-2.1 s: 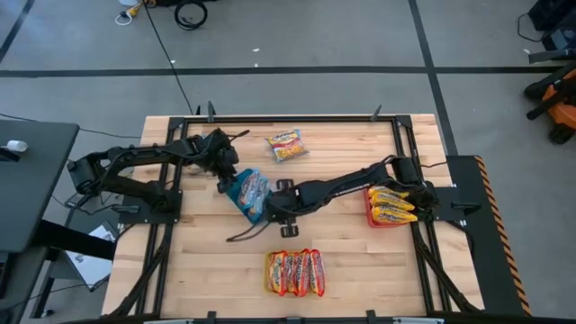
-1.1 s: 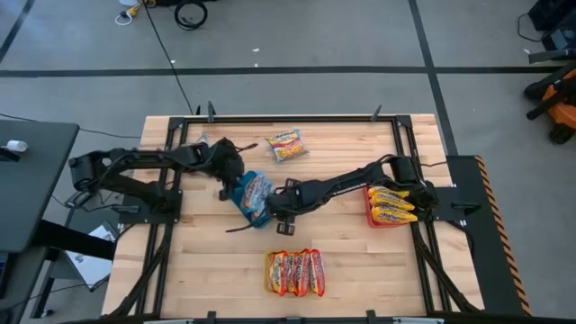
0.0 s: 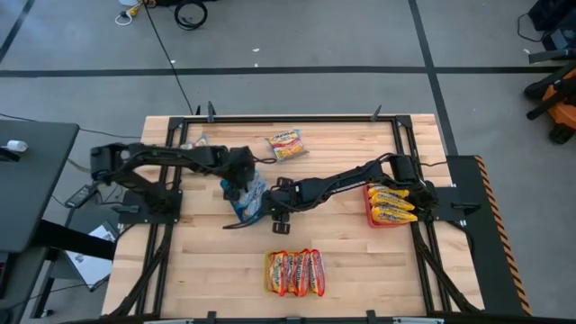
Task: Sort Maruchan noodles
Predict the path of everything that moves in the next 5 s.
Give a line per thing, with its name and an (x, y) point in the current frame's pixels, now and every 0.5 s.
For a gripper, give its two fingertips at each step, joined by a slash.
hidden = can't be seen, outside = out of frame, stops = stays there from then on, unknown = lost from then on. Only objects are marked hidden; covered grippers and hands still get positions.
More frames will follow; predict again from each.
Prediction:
teal plastic bin: (246, 196) (242, 202) (242, 206) (237, 208) (230, 211) (226, 212) stops
blue Maruchan noodle packet: (254, 202) (256, 208) (260, 210) (249, 218) (237, 226) (228, 233) stops
blue Maruchan noodle packet: (245, 194) (247, 202) (248, 205) (241, 210) (233, 216) (227, 220) stops
blue Maruchan noodle packet: (196, 152) (196, 152) (196, 152) hidden hidden hidden (200, 157) (203, 160) (221, 166) (229, 190) (227, 195)
robot's left gripper: (245, 175)/(245, 183) (255, 192)/(254, 196) (253, 198)/(252, 201) (244, 182)/(242, 190) (219, 161)/(222, 169) (202, 147)/(212, 155) (203, 149)/(214, 153) (203, 151)/(207, 153) (223, 155)/(223, 155) (226, 190)/(226, 190) (225, 197)/(225, 198)
robot's right gripper: (273, 212)/(274, 203) (270, 205)/(272, 196) (275, 202)/(276, 193) (276, 196)/(277, 187) (248, 230)/(247, 220) (290, 210)/(291, 200) (302, 213)/(303, 204) (309, 217)/(308, 208) (321, 212)/(321, 202) (314, 229)/(314, 218) (312, 230)/(312, 220)

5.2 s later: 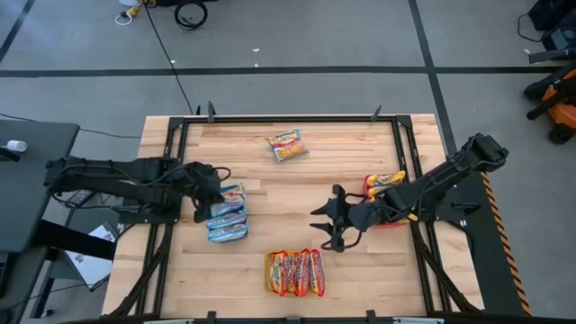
teal plastic bin: (226, 212) (226, 212) (226, 212) (226, 212) (226, 212) (224, 209) (222, 210) (221, 216) (230, 227) stops
blue Maruchan noodle packet: (228, 233) (228, 233) (228, 233) (228, 233) (228, 233) (226, 228) (226, 228) (226, 234) (231, 248) stops
blue Maruchan noodle packet: (227, 220) (227, 220) (227, 220) (227, 220) (227, 220) (225, 215) (223, 215) (222, 222) (230, 235) stops
blue Maruchan noodle packet: (226, 196) (224, 201) (224, 201) (224, 201) (224, 200) (223, 197) (212, 197) (213, 206) (226, 214) (228, 215) (229, 219)
robot's left gripper: (225, 200)/(225, 202) (213, 198)/(213, 200) (216, 196)/(218, 204) (217, 195)/(223, 210) (219, 189)/(229, 202) (222, 193)/(226, 198) (214, 192)/(214, 193) (219, 202)/(219, 203) (231, 209)/(231, 212) (225, 208)/(224, 216) (230, 191)/(230, 199)
robot's right gripper: (310, 225)/(311, 214) (305, 211)/(306, 200) (305, 210)/(306, 199) (306, 210)/(307, 199) (306, 210)/(307, 199) (306, 210)/(307, 200) (307, 216)/(308, 205) (309, 220)/(309, 209) (310, 222)/(311, 211) (310, 218)/(310, 207) (293, 230)/(292, 219)

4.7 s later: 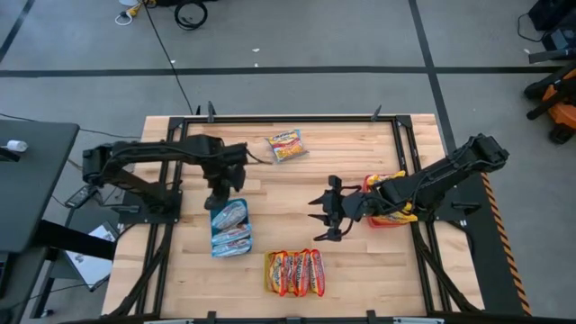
teal plastic bin: (230, 227) (231, 233) (229, 229) (226, 213) (225, 207) stops
blue Maruchan noodle packet: (231, 248) (232, 254) (229, 250) (223, 232) (221, 225) stops
blue Maruchan noodle packet: (230, 235) (231, 241) (229, 237) (224, 220) (223, 213) stops
blue Maruchan noodle packet: (229, 215) (229, 221) (228, 217) (227, 201) (227, 194) stops
blue Maruchan noodle packet: (286, 145) (286, 145) (286, 145) (287, 143) (287, 143) (284, 148) (282, 152) (282, 152) (282, 152) (276, 161) (270, 171)
robot's left gripper: (228, 200)/(226, 208) (230, 202)/(229, 208) (225, 201)/(224, 208) (218, 170)/(222, 183) (217, 163)/(222, 176) (219, 158)/(223, 172) (238, 172)/(236, 190) (254, 174)/(252, 194) (237, 174)/(237, 193) (237, 180)/(237, 199) (239, 180)/(239, 199)
robot's right gripper: (308, 215)/(309, 204) (273, 237)/(272, 226) (283, 190)/(285, 181) (279, 170)/(279, 159) (282, 165)/(284, 158) (274, 173)/(274, 173) (266, 190)/(266, 190) (270, 192)/(270, 192) (268, 174)/(270, 164) (275, 173)/(277, 162) (279, 171)/(279, 171)

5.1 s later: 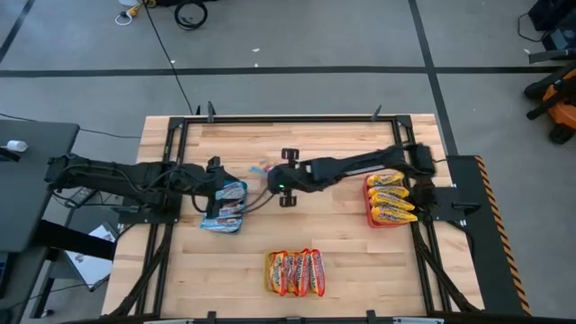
teal plastic bin: (225, 207) (225, 207) (225, 207) (225, 207) (225, 207) (225, 207) (225, 208) (222, 215) stops
blue Maruchan noodle packet: (221, 225) (221, 225) (221, 225) (221, 225) (221, 225) (221, 225) (221, 227) (221, 234) stops
blue Maruchan noodle packet: (223, 213) (223, 213) (223, 213) (223, 213) (223, 213) (223, 213) (223, 215) (221, 223) stops
blue Maruchan noodle packet: (227, 194) (227, 194) (227, 194) (227, 194) (227, 194) (227, 194) (226, 196) (222, 203) stops
blue Maruchan noodle packet: (269, 173) (271, 171) (273, 169) (275, 167) (272, 173) (248, 170) (227, 169) (216, 177) (207, 187) (204, 193) (203, 187)
robot's left gripper: (240, 181)/(240, 200) (257, 193)/(254, 213) (278, 175)/(282, 196) (273, 166)/(280, 186) (279, 168)/(282, 187) (278, 172)/(280, 181) (221, 162)/(222, 167) (216, 178)/(215, 183) (208, 191)/(208, 195) (205, 194)/(204, 198) (201, 184)/(202, 189)
robot's right gripper: (278, 173)/(278, 173) (277, 181)/(277, 181) (280, 173)/(280, 173) (285, 165)/(285, 165) (284, 166)/(284, 166) (285, 164)/(286, 160) (282, 178)/(283, 165) (234, 233)/(232, 221) (223, 263)/(219, 252) (226, 256)/(225, 245) (226, 245)/(226, 234)

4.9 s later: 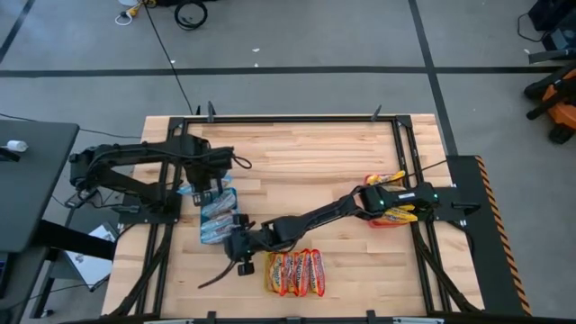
teal plastic bin: (220, 216) (217, 216) (215, 215) (212, 215) (236, 220) (237, 218) (238, 214) (240, 212) (239, 212) (232, 210) (234, 212)
blue Maruchan noodle packet: (220, 235) (220, 234) (220, 233) (220, 232) (244, 237) (245, 235) (244, 231) stops
blue Maruchan noodle packet: (220, 223) (219, 223) (217, 222) (216, 221) (240, 226) (241, 225) (241, 221) stops
blue Maruchan noodle packet: (219, 205) (215, 205) (212, 205) (209, 204) (232, 211) (233, 209) (234, 207) (238, 208) (237, 208) stops
blue Maruchan noodle packet: (204, 186) (200, 187) (195, 189) (190, 190) (212, 191) (215, 188) (217, 185) (224, 185) (226, 190) stops
robot's left gripper: (203, 184)/(204, 189) (192, 181)/(192, 185) (194, 178)/(195, 181) (191, 189)/(192, 193) (215, 188)/(216, 191) (216, 186)/(217, 189) (219, 175)/(220, 179) (229, 183)/(229, 187) (221, 188)/(221, 191) (216, 185)/(216, 189) (224, 186)/(224, 191)
robot's right gripper: (226, 252)/(225, 241) (216, 213)/(216, 201) (208, 206)/(207, 194) (229, 198)/(227, 188) (242, 202)/(238, 192) (244, 206)/(243, 203) (244, 199)/(244, 199) (249, 203)/(249, 203) (252, 198)/(252, 197) (245, 200)/(243, 192) (249, 226)/(245, 218)

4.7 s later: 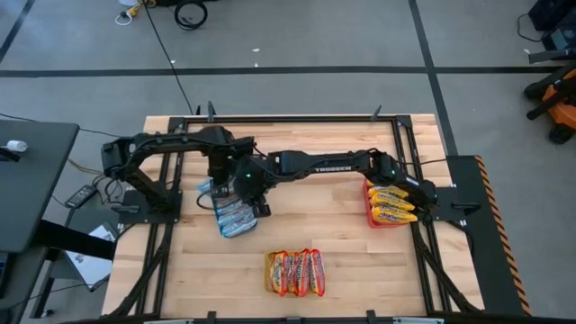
blue Maruchan noodle packet: (220, 188) (223, 191) (224, 193) (227, 194) (226, 194) (229, 193) stops
robot's left gripper: (220, 185)/(220, 189) (223, 186)/(224, 194) (222, 183)/(222, 197) (218, 176)/(219, 192) (225, 169)/(227, 186) (235, 183)/(235, 187) (247, 187)/(247, 187) (244, 189)/(244, 189) (246, 187)/(246, 187) stops
robot's right gripper: (243, 205)/(240, 195) (250, 230)/(246, 221) (251, 224)/(248, 215) (255, 213)/(253, 204) (256, 212)/(255, 203) (263, 233)/(261, 225) (253, 245)/(250, 236) (250, 247)/(247, 240) (243, 220)/(241, 213) (248, 232)/(245, 225) (239, 213)/(238, 207)

